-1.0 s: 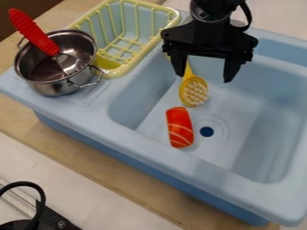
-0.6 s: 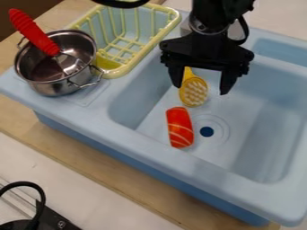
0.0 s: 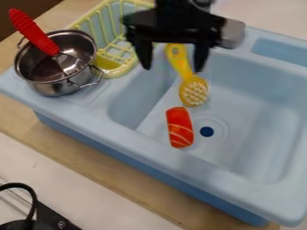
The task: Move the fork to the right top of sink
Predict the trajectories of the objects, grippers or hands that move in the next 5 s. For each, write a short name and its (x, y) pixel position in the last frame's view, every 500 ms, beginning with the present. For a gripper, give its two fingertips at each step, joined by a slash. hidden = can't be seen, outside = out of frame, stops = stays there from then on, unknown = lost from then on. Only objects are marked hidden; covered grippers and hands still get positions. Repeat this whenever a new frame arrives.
red-handled fork: (47, 43) (47, 43) (47, 43) (47, 43) (47, 43) (47, 43) (47, 43) (47, 42) (47, 41) (48, 40) (52, 27)
black robot gripper: (147, 69)/(198, 72) (80, 46)/(134, 39) (42, 53)/(95, 43) (36, 58)/(86, 44) (29, 63)/(76, 46) (29, 66)/(73, 46) (34, 68)/(73, 47) (39, 75)/(81, 55) (45, 76)/(81, 60) (52, 67)/(72, 60) (55, 52)/(72, 46)

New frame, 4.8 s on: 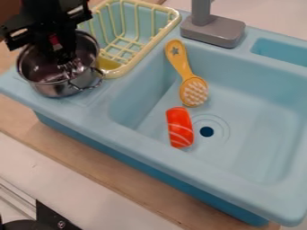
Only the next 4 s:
red-handled fork: (49, 35) (55, 17) (68, 1) (116, 1) (174, 24) (219, 45) (240, 45) (258, 41) (277, 37)
black robot gripper: (54, 59)/(71, 54) (57, 40)/(74, 35) (69, 21)/(87, 17) (113, 23)/(131, 20) (167, 49)/(185, 48) (210, 71)/(227, 71) (231, 70)/(248, 71) (248, 65)/(266, 66) (266, 60)/(284, 61)

